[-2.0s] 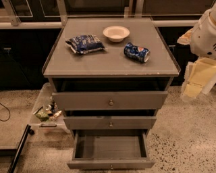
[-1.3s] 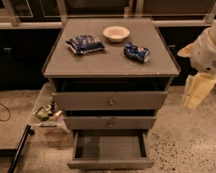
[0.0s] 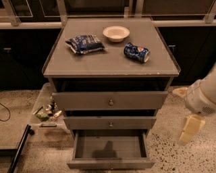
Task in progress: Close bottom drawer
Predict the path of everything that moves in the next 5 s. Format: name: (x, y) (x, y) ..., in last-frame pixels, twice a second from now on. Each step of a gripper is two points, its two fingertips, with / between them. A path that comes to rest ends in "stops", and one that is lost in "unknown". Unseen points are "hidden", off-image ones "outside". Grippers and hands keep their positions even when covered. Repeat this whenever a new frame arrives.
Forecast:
robot gripper with yellow fingers: (173, 92)/(181, 144) (161, 105)/(167, 151) (154, 119)/(157, 152) (149, 131)/(151, 148) (148, 138)/(149, 142) (143, 147)/(144, 150) (140, 152)/(140, 154) (138, 153)/(138, 155) (137, 154)/(138, 156) (136, 159)/(137, 161) (135, 163)/(135, 166)

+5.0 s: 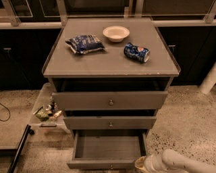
gray bottom drawer with knob: (111, 149) (111, 149) (111, 149) (111, 149) (111, 148) (111, 146) (111, 141) (111, 141) (111, 138) (110, 135) (110, 134)
robot gripper with yellow fingers: (135, 163)/(135, 166) (133, 165)/(133, 167) (131, 166)/(132, 168) (131, 165)/(133, 170) (131, 164)/(134, 172) (131, 161)/(135, 172) (132, 154)/(136, 172) (130, 155)/(131, 164) (129, 153)/(129, 156) (130, 147)/(130, 150) (132, 139)/(133, 141)

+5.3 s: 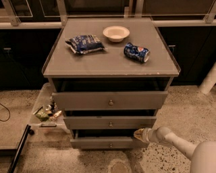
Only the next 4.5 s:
robot gripper with yellow fingers: (134, 133)/(134, 136) (135, 137)/(135, 139) (137, 144)/(137, 146) (132, 148)/(133, 150) (128, 146)/(129, 149) (126, 144)/(126, 146) (127, 144)/(127, 146) (126, 143)/(127, 152) (127, 136)/(131, 160) (127, 136)/(131, 165)

